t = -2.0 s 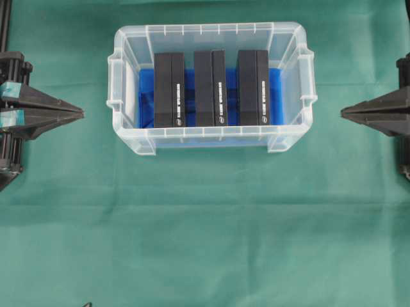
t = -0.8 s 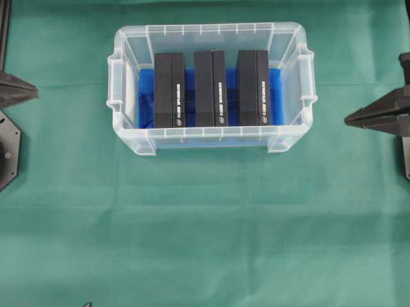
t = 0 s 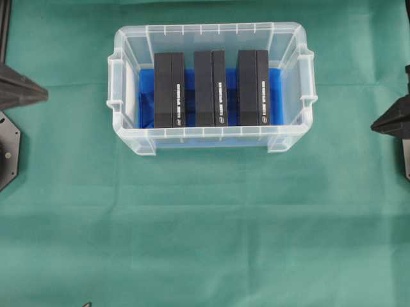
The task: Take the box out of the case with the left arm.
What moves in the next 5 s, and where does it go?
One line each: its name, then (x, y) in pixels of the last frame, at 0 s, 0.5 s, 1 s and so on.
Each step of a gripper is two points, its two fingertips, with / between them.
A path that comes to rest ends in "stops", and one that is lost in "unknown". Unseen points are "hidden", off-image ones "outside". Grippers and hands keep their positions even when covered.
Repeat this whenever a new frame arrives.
left gripper: (47, 93)/(47, 98) outside outside (0, 122)/(16, 126) (0, 101)/(14, 106) (0, 66)/(10, 71) (0, 70)/(15, 75) (0, 74)/(33, 78) (0, 77)/(37, 82) (12, 77)/(55, 81) (49, 71)/(96, 75)

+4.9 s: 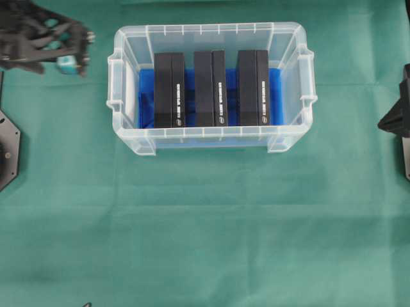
left gripper: (37, 71)/(83, 75) (102, 70)/(150, 75) (148, 65)/(198, 69) (179, 61)/(228, 64) (185, 64)/(235, 69) (187, 67)/(236, 72) (188, 71)/(235, 76) (188, 78)/(234, 82) (187, 84)/(232, 88) (189, 87)/(231, 90) (192, 90)/(231, 91)

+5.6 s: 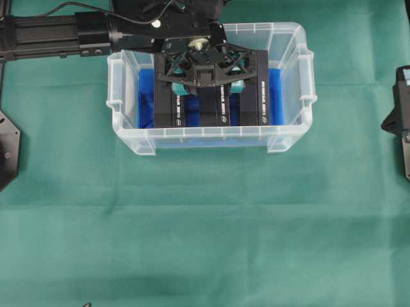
black camera box: (214, 91) (215, 90) (215, 84) (215, 75) (212, 68) (212, 68) (212, 75) (212, 85) (207, 145) (201, 195) (201, 198)
left gripper: (195, 93)/(231, 92) (196, 90)/(231, 89) (196, 79)/(233, 79) (194, 63)/(235, 63) (190, 52)/(233, 51) (189, 51)/(233, 51) (189, 61)/(233, 60) (189, 73)/(234, 73) (184, 142)/(230, 143) (178, 197)/(224, 199) (178, 201)/(224, 204)

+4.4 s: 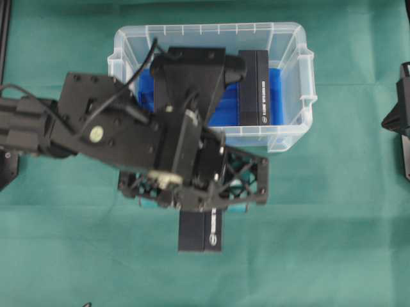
black camera box: (201, 194) (201, 197) (202, 204) (203, 212) stops
left gripper: (178, 196)/(224, 198) (178, 200)/(224, 202) (181, 208)/(222, 209) (184, 216)/(222, 217) (183, 219)/(224, 220) (180, 218)/(226, 220) (177, 216)/(228, 219) (177, 209)/(231, 214) (174, 200)/(232, 206) (165, 181)/(228, 190) (139, 190)/(203, 204)

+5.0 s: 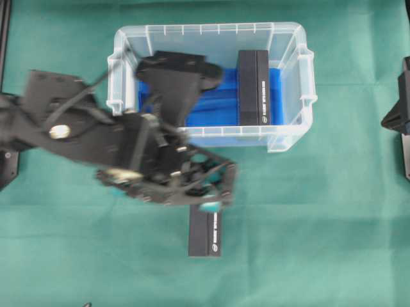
left gripper: (141, 190)/(205, 203) (23, 206)/(84, 214) (4, 163)/(49, 169) (1, 98)/(44, 104) (13, 70)/(55, 74) (29, 71)/(74, 75) (46, 72)/(93, 76) (103, 63)/(150, 68) (140, 62)/(188, 67) (146, 63)/(194, 68) (145, 68)/(193, 74)
right gripper: (381, 122)/(381, 125) (381, 122)/(381, 125) (382, 121)/(382, 124) (382, 121)/(382, 124) (382, 121)/(382, 124) (382, 121)/(382, 124) (382, 121)/(382, 124) (385, 121)/(385, 124) (390, 120)/(390, 124) stops

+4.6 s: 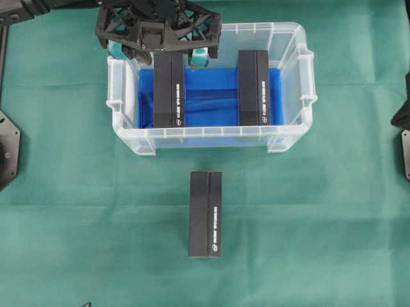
black camera box: (170, 93) (170, 93) (170, 93) (170, 93) (170, 93) (173, 93) (175, 93) (176, 93) (173, 91) (177, 75) (166, 56)
left gripper: (145, 63)/(194, 68) (145, 70)/(193, 75) (145, 78)/(192, 82) (146, 86)/(192, 89) (148, 93)/(193, 95) (152, 96)/(193, 96) (156, 98)/(193, 96) (158, 99)/(193, 97) (154, 94)/(191, 92) (153, 67)/(194, 65) (136, 42)/(182, 40)

